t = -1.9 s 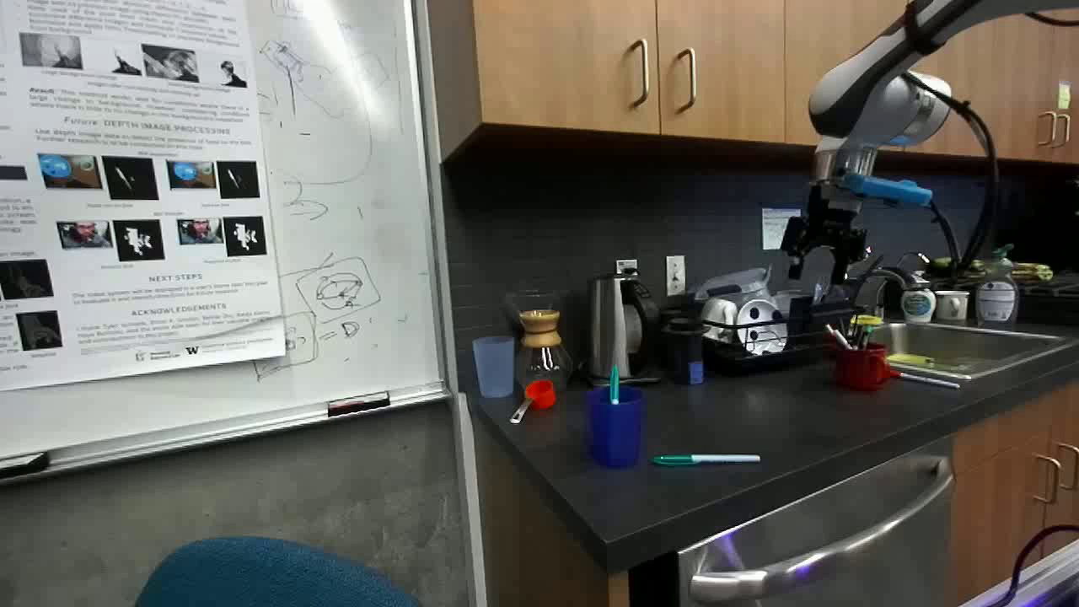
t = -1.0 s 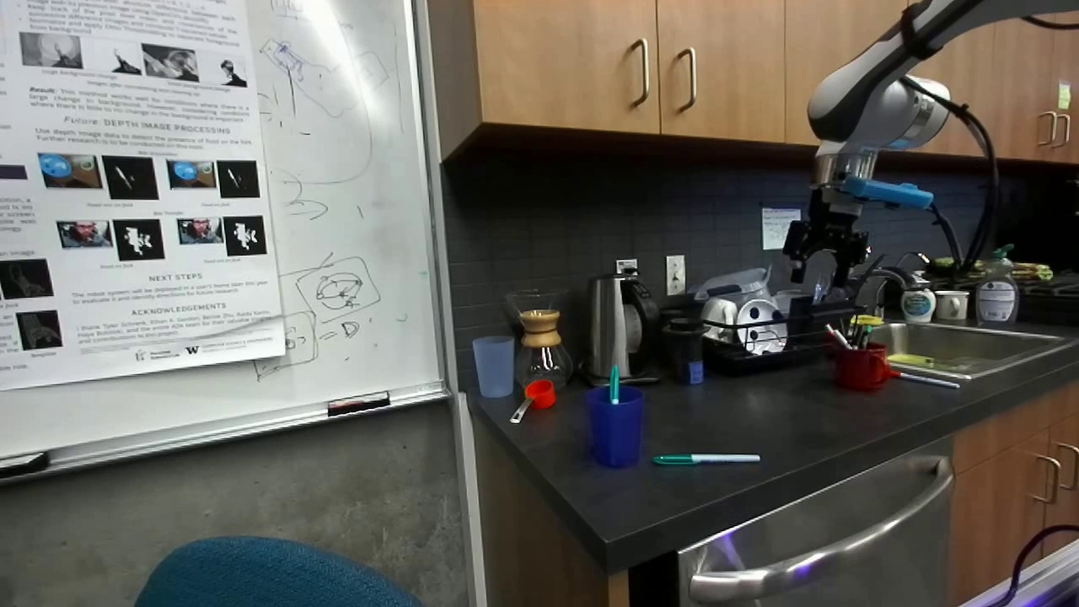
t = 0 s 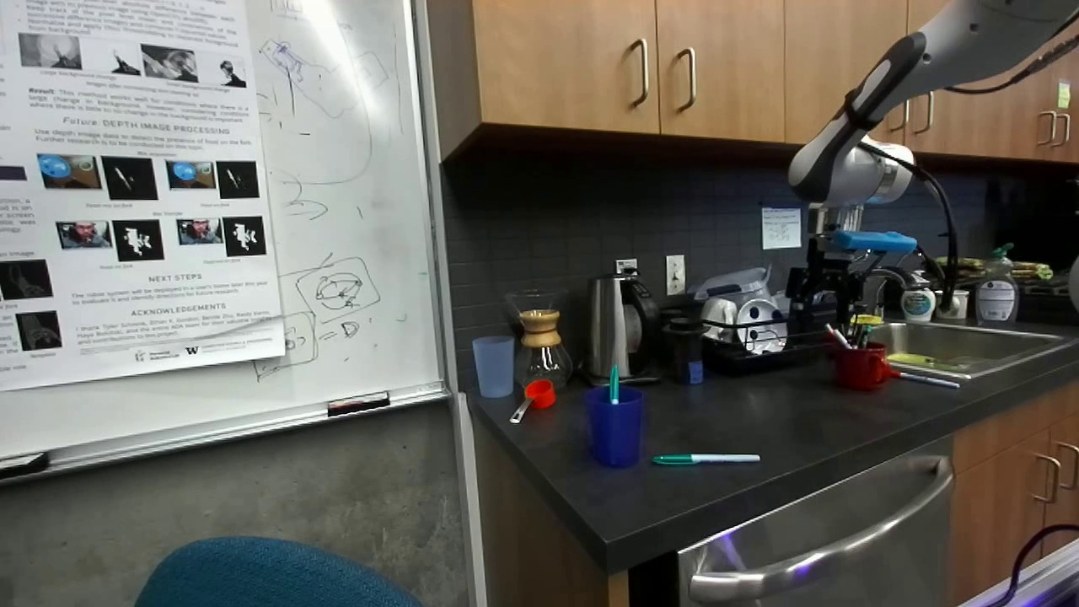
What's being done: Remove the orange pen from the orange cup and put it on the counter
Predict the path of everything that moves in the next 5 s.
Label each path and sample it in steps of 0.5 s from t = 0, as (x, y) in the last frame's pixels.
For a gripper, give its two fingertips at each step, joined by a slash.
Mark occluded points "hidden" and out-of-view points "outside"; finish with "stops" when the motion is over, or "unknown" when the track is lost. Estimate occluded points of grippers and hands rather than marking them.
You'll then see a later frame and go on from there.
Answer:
orange-capped white pen: (848, 351) (848, 351) (848, 351) (848, 351) (848, 351) (848, 354) (844, 358) (838, 355) (830, 333) (818, 298) (803, 283)
gripper: (839, 323)/(802, 323) (841, 329)/(803, 330) (846, 334)/(808, 335) (847, 335)/(809, 336) (847, 335)/(809, 336) (837, 341)/(819, 342) (829, 340)/(824, 340) (824, 337)/(820, 337) (812, 316)/(809, 316) (797, 275)/(794, 275) (775, 262)/(772, 261)

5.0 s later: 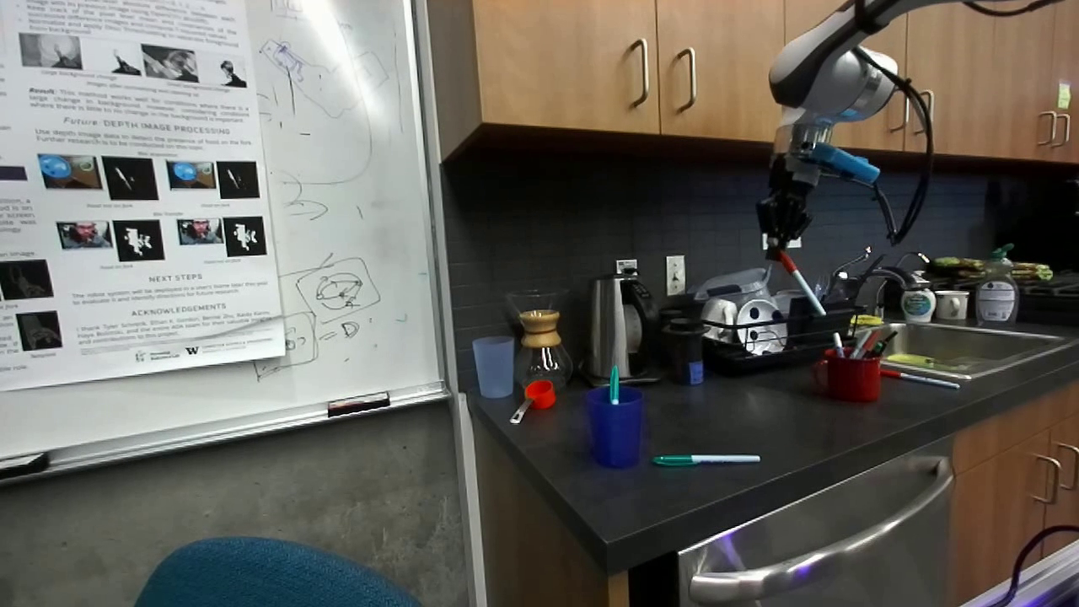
orange-capped white pen: (803, 283) (799, 323) (799, 364) (766, 385) (741, 401) (716, 416) (705, 423) stops
gripper: (775, 262)/(772, 261) (763, 298)/(761, 297) (758, 339)/(756, 339) (726, 355)/(724, 356) (701, 364)/(699, 365) (697, 363)/(690, 367) (715, 346)/(695, 353) (797, 313)/(770, 321) (839, 281)/(808, 285) (845, 272)/(814, 275) (836, 274)/(806, 279)

